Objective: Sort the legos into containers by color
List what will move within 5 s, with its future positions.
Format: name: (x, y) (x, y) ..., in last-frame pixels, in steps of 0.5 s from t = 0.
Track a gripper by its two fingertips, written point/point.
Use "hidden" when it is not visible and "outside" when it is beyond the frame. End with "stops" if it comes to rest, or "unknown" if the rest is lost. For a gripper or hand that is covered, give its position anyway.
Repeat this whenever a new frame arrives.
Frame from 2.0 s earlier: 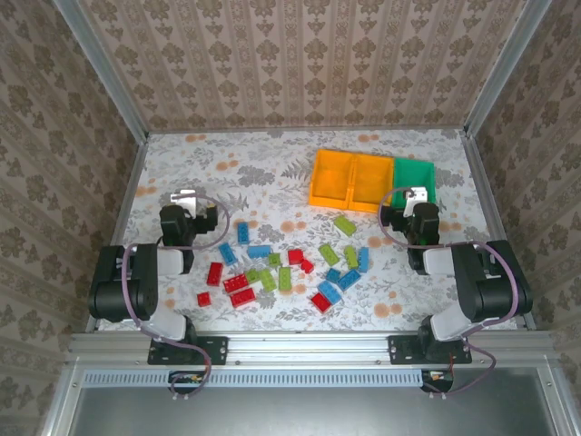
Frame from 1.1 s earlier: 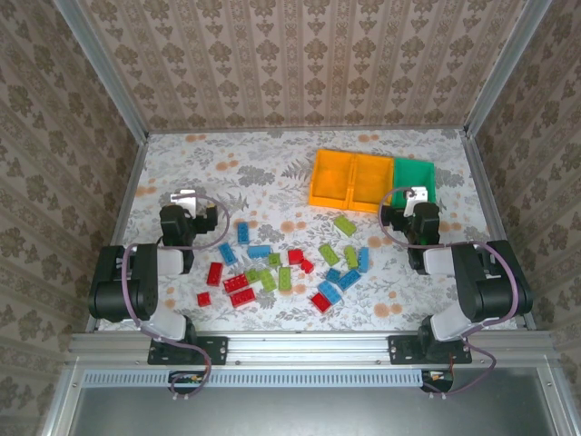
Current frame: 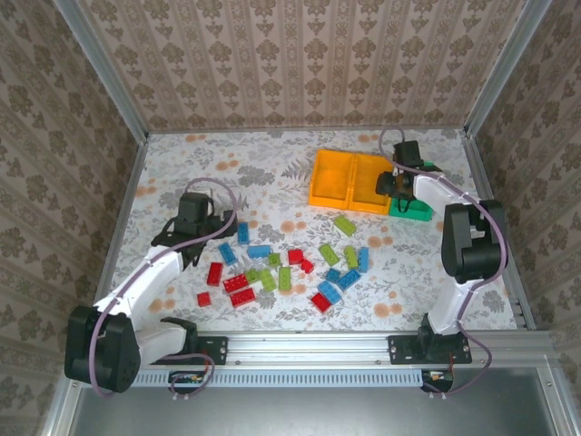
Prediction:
orange bin: (331, 179) (303, 191) (288, 197) stops
orange bin: (371, 183) (343, 191) (329, 195) stops
green bin: (412, 188) (384, 189) (369, 192) stops
blue lego brick: (242, 233) (242, 233) (242, 233) (242, 233) (242, 233) (242, 233) hidden hidden hidden hidden (285, 208)
robot's left gripper: (196, 220)/(228, 217) (199, 226)/(231, 222) (203, 231)/(234, 227) (219, 229)/(249, 228) (230, 228)/(253, 228) (235, 231)/(253, 230) (241, 229)/(249, 229) (255, 204)/(264, 204) (275, 191)/(283, 192) (276, 191)/(291, 193) (258, 198)/(283, 201)
robot's right gripper: (382, 187)/(399, 191) (360, 196)/(367, 196) (340, 200)/(352, 199) (354, 187)/(378, 189) (387, 199)/(413, 205) (388, 202)/(413, 208) (382, 208)/(406, 214) (354, 227)/(375, 225) (340, 251)/(358, 246) (340, 256)/(355, 250) (342, 256)/(354, 252)

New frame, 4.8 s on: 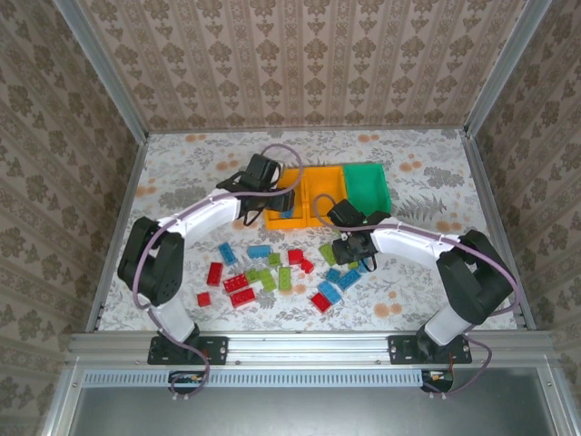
green lego brick: (350, 256) (348, 249) (345, 240) (328, 209) (322, 203) stops
robot's left gripper: (269, 195)/(288, 199) (248, 201)/(277, 205) (222, 211)/(255, 213) (204, 237)/(234, 232) (210, 247)/(236, 241) (215, 252)/(236, 246) (218, 255)/(234, 251) (222, 252)/(232, 250) (233, 212)/(243, 211) (269, 189)/(278, 189) (279, 193)/(290, 194)
robot's right gripper: (341, 256)/(356, 251) (343, 256)/(353, 253) (337, 231)/(343, 230) (317, 191)/(323, 190) (316, 195)/(326, 193) (314, 194)/(333, 191) (321, 189)/(346, 186) (334, 197)/(360, 194) (345, 213)/(373, 210) (351, 227)/(379, 225) (360, 252)/(382, 252)

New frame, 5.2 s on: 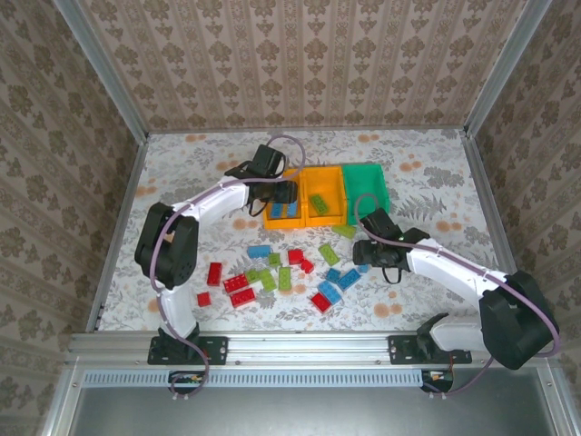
blue lego brick: (363, 260) (363, 260) hidden hidden (293, 192) (283, 190) hidden hidden (278, 197) (278, 197) hidden
blue lego brick: (349, 280) (349, 280) (350, 292) stops
robot's left gripper: (277, 193)/(292, 194) (272, 202)/(293, 204) (252, 204)/(283, 207) (240, 212)/(272, 214) (226, 232)/(258, 233) (231, 245)/(262, 245) (243, 250)/(273, 251) (245, 251)/(275, 251) (247, 252)/(272, 251) (251, 249)/(269, 247) (255, 228)/(274, 227)
robot's right gripper: (360, 255)/(381, 256) (353, 259)/(375, 261) (360, 260)/(368, 261) (338, 226)/(346, 227) (284, 195)/(292, 195) (275, 198)/(288, 199) (270, 195)/(293, 195) (289, 195)/(314, 194) (307, 203)/(334, 202) (334, 210)/(362, 211) (344, 225)/(371, 225)

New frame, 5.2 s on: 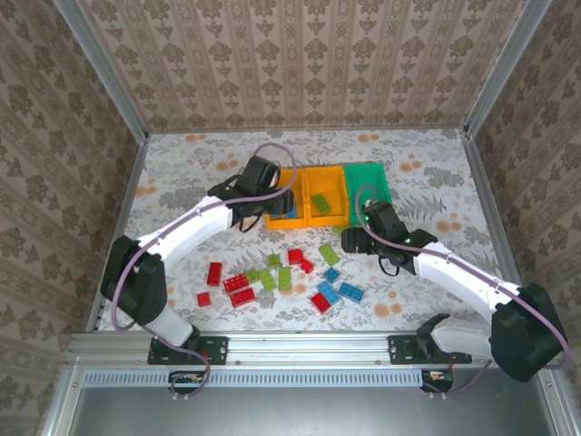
green lego brick: (343, 230) (343, 230) hidden hidden hidden hidden (325, 200) (329, 203) stops
robot's left gripper: (267, 200)/(286, 201) (277, 189)/(295, 190) (272, 191)/(300, 193) (257, 196)/(286, 196) (252, 203)/(280, 203) (244, 208)/(273, 208) (225, 229)/(256, 227) (209, 254)/(241, 249) (203, 272)/(234, 265) (205, 276)/(233, 269) (210, 273)/(222, 270)
robot's right gripper: (348, 238)/(374, 236) (350, 247)/(376, 246) (336, 238)/(363, 234) (331, 232)/(357, 226) (336, 232)/(349, 228) (339, 225)/(348, 223) (319, 196)/(329, 195) (318, 194)/(334, 192) (317, 191)/(340, 189) (334, 193)/(353, 193) (328, 210)/(340, 209)

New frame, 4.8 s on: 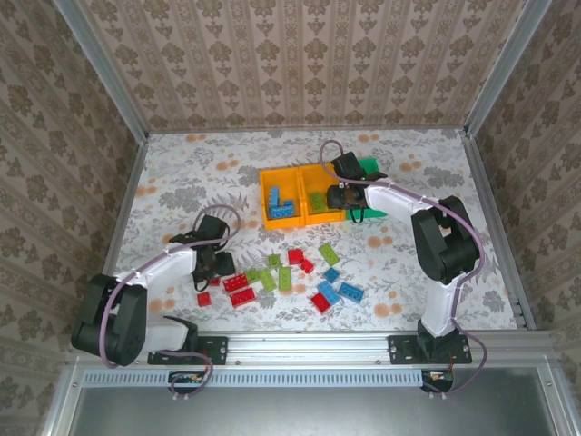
orange bin: (281, 197) (272, 203) (264, 208) (259, 212) stops
orange bin: (321, 193) (313, 200) (305, 207) (300, 211) stops
green bin: (361, 189) (354, 197) (347, 204) (343, 209) stops
blue lego brick: (273, 208) (265, 213) (256, 218) (251, 222) (251, 222) (251, 222) (251, 222) (251, 222) hidden hidden hidden
blue lego brick: (289, 208) (280, 214) (271, 219) (266, 223) (266, 223) (266, 223) (266, 223) (266, 223) hidden hidden hidden
blue lego brick: (273, 196) (265, 201) (256, 207) (251, 210) (251, 210) (251, 210) (251, 210) hidden hidden hidden hidden
blue lego brick: (281, 212) (272, 217) (263, 223) (258, 226) stops
green lego brick: (317, 202) (308, 208) (300, 215) (295, 219) stops
green lego brick: (331, 202) hidden hidden hidden hidden (310, 218) stops
red lego brick: (214, 273) (217, 269) (221, 265) (242, 250) (290, 219) (330, 199) (338, 218) stops
robot's left gripper: (207, 275)/(227, 270) (212, 272)/(221, 270) (216, 266)/(225, 264) (227, 238)/(236, 236) (305, 193)/(314, 194) (331, 191)/(340, 192) (322, 192)/(349, 196) (297, 200)/(325, 203) (289, 210)/(316, 212) (285, 214)/(312, 216) (283, 214)/(310, 215)
robot's right gripper: (333, 201)/(347, 200) (321, 217)/(333, 217) (317, 223)/(327, 222) (309, 212)/(334, 211) (361, 209)/(393, 214) (368, 230)/(400, 236) (354, 252)/(385, 254) (345, 290)/(373, 284) (346, 297)/(372, 288) (344, 301)/(370, 290) (344, 301)/(364, 291)

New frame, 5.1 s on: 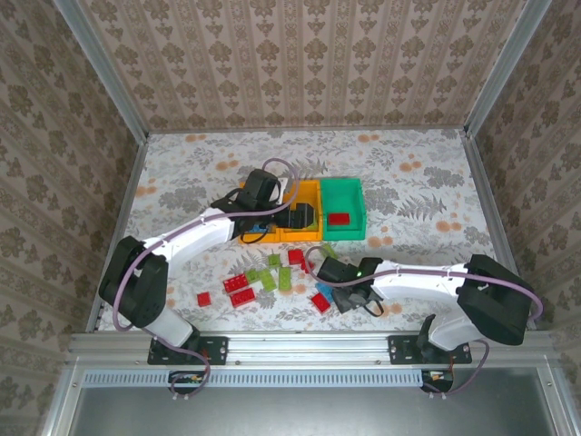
blue lego brick: hidden hidden hidden (275, 214) (265, 200) (267, 207) stops
robot's left gripper: (283, 215)/(310, 216) (283, 214)/(310, 215) (261, 219)/(289, 217) (204, 247)/(235, 237) (193, 275)/(225, 263) (190, 297)/(221, 283) (199, 297)/(223, 286) (204, 297)/(215, 292) (209, 282)/(219, 278) (253, 212)/(263, 209) (331, 177)/(340, 177)
robot's right gripper: (344, 299)/(360, 291) (348, 293)/(358, 289) (331, 270)/(341, 266) (267, 219)/(277, 217) (261, 205)/(269, 205) (253, 204)/(270, 204) (259, 205)/(281, 204) (278, 202)/(300, 202) (295, 204)/(318, 205) (350, 213)/(376, 218) (364, 245)/(389, 252)

